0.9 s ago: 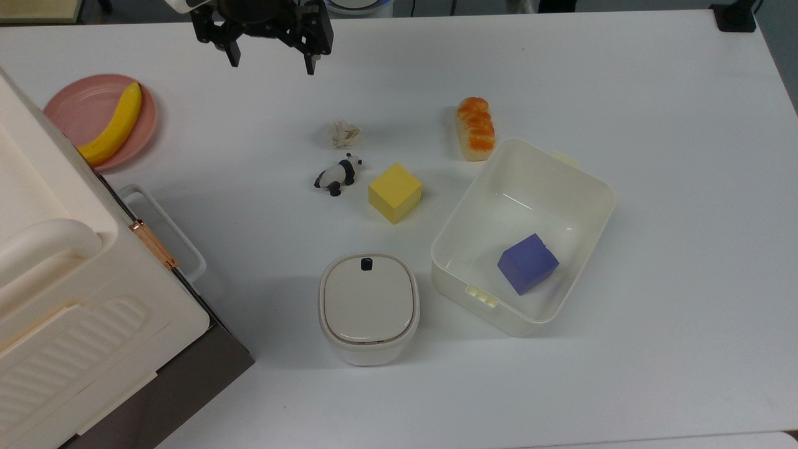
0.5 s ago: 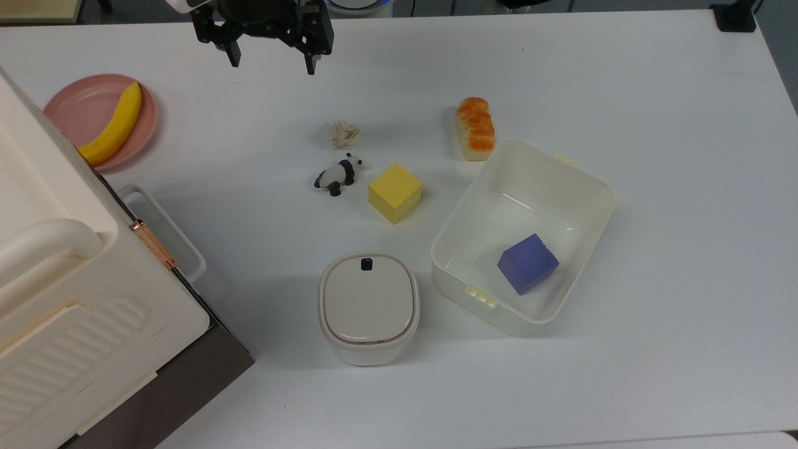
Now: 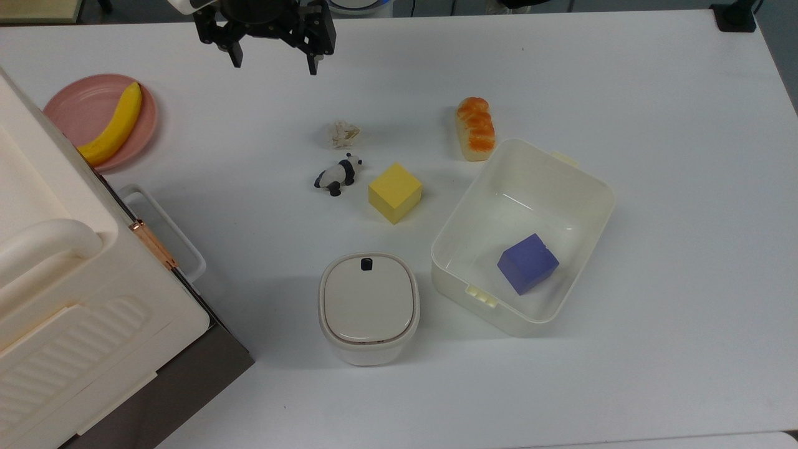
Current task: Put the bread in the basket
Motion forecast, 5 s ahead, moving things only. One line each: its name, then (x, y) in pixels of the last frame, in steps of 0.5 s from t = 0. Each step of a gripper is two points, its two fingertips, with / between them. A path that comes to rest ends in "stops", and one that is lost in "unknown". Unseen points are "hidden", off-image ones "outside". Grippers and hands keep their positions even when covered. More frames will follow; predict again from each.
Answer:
toasted bread loaf: (475, 128) (475, 128) (475, 128) (475, 128) (475, 128) (475, 128) (474, 130) (493, 98) (501, 151) (512, 207) (493, 228)
black two-finger gripper: (237, 66)/(313, 74) (258, 77)/(332, 78) (284, 101)/(342, 98) (305, 127)/(358, 120) (371, 121)/(427, 105) (436, 115)/(495, 98) (453, 137)/(497, 123) (480, 108)/(510, 95) (490, 150)/(518, 147) (502, 198)/(529, 202) (475, 193)/(546, 207)

